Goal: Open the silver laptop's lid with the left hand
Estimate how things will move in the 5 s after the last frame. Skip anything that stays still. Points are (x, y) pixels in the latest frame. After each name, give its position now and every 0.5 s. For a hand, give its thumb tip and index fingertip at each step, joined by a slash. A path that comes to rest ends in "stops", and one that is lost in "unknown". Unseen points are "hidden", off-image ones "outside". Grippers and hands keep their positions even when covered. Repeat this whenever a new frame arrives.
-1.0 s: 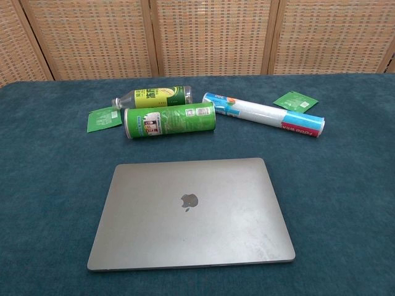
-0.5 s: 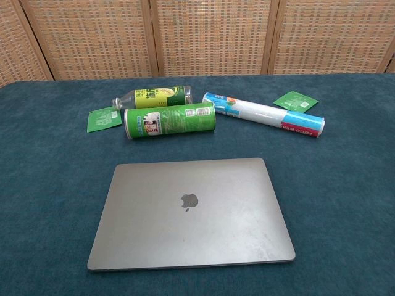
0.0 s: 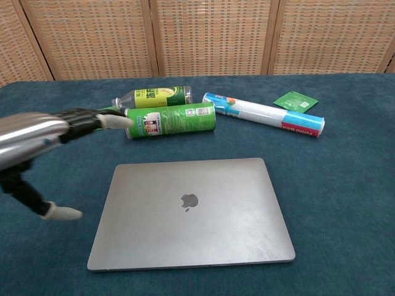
silver laptop: (191, 215) (191, 215) (191, 215) (191, 215) (194, 211) (197, 202) (199, 190) (199, 185) (197, 183) (196, 180) (193, 168)
left robot hand: (81, 215)/(133, 123) (178, 253)/(240, 170) (180, 270)/(243, 194) (186, 274)/(248, 201) (190, 266)/(246, 199) (196, 241)/(245, 189) (201, 199)/(244, 158) (199, 161)/(237, 123) (194, 143)/(229, 105) (191, 137)/(223, 99) (179, 119)/(209, 81)
right robot hand: outside outside outside outside outside outside outside (375, 195)/(334, 179) (339, 199)/(304, 188) (306, 208)/(275, 203) (300, 213)/(270, 209)

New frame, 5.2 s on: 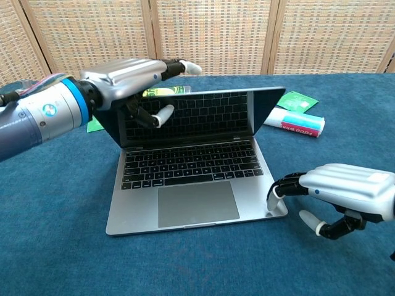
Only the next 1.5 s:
silver laptop: (192, 160) (189, 140) stops
left robot hand: (172, 107)/(201, 70) (140, 74)/(160, 43) (138, 69)/(157, 38) (107, 22)/(127, 0)
right robot hand: (301, 213)/(270, 210) (299, 214)/(271, 212) (299, 215)/(271, 212) (286, 150)/(255, 136)

